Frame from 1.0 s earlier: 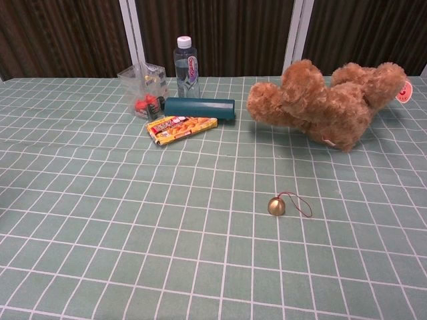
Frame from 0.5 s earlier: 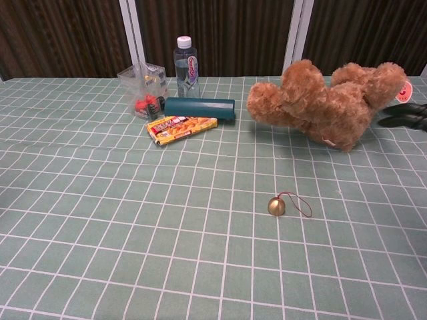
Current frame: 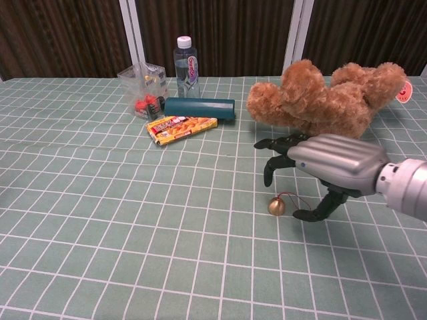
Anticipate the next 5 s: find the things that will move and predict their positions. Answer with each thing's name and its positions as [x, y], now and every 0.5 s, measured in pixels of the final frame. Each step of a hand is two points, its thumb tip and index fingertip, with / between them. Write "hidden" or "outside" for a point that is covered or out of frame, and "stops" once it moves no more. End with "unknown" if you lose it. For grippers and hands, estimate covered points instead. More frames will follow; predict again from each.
small brass bell with red cord: [277, 207] [277, 207] [277, 207] [277, 207] [277, 207] [274, 205] [278, 179] [264, 189] [272, 197] [265, 206] [265, 208]
five-fingered robot hand: [294, 214]/[268, 185] [281, 204]/[269, 193] [287, 203]/[282, 196] [283, 202]/[278, 196] [280, 203]/[276, 197] [276, 199]/[275, 195] [282, 173]/[281, 167] [268, 183]/[268, 177] [273, 194]/[272, 189] [267, 200]/[262, 190] [272, 193]/[245, 162]

